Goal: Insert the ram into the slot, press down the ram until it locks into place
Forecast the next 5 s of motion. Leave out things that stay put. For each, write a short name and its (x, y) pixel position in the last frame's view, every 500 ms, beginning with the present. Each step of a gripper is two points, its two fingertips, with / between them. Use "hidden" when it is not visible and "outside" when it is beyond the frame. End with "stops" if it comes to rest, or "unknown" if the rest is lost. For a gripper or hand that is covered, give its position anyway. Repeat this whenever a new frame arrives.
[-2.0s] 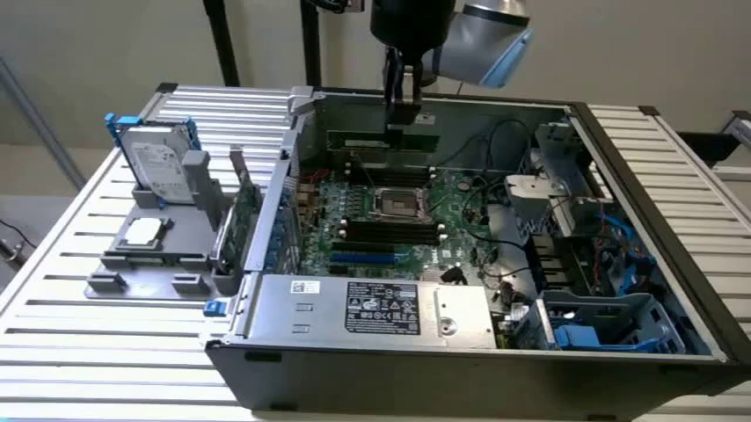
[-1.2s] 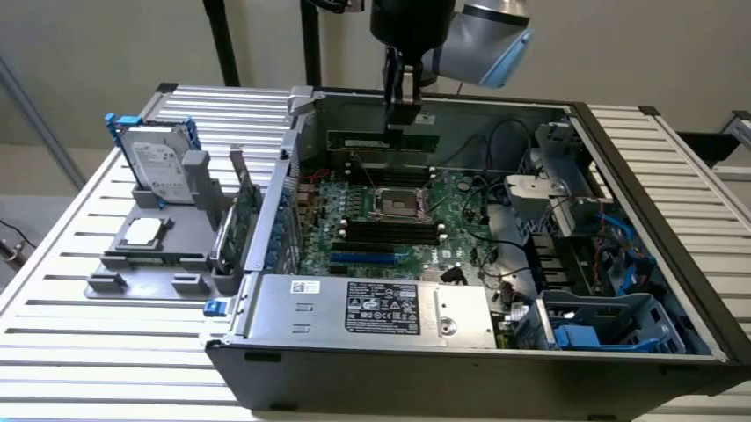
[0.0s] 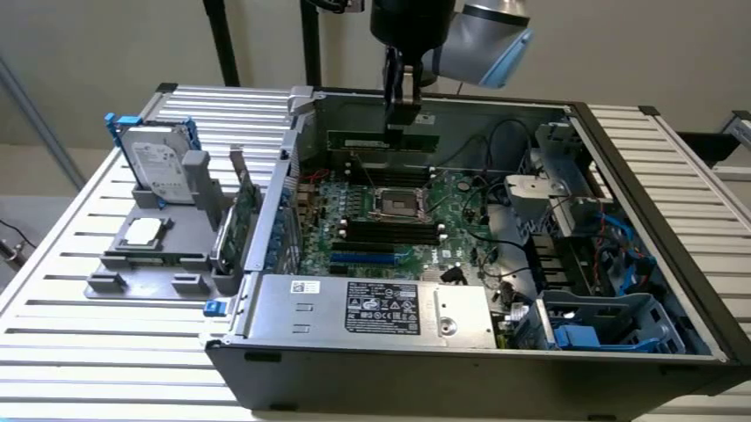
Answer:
green RAM stick: (383, 142) (387, 146) (391, 151) (395, 157) (396, 163) (396, 168) (395, 173) (394, 178) (394, 183) (393, 189) (393, 196)
gripper: (393, 135)/(393, 136) (397, 138)/(397, 139) (402, 144)/(402, 145) (405, 150)/(405, 152) (404, 156)/(405, 157) (403, 161)/(404, 163) (402, 167)/(402, 168) (401, 172)/(401, 174) (400, 178)/(400, 179) (399, 183)/(399, 185) (399, 189)/(399, 190)

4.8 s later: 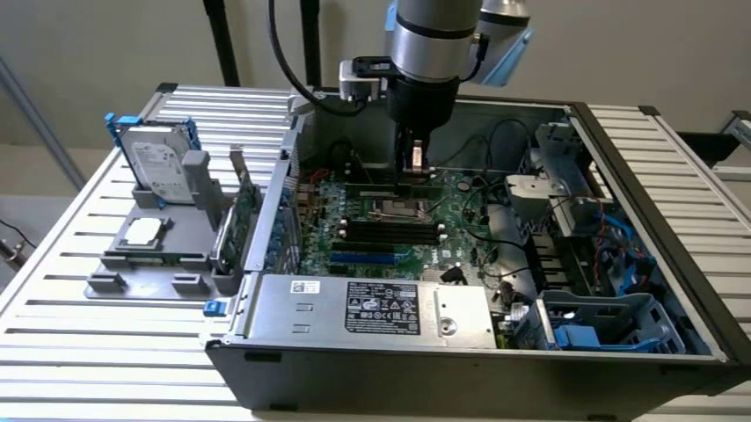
green RAM stick: (393, 193) (393, 199) (393, 206) (393, 212) (393, 216) (393, 220) stops
gripper: (399, 186)/(399, 188) (399, 193)/(399, 194) (398, 199)/(398, 201) (398, 205)/(398, 207) (398, 210)/(398, 211) (398, 214)/(398, 215) (398, 217)/(398, 219) stops

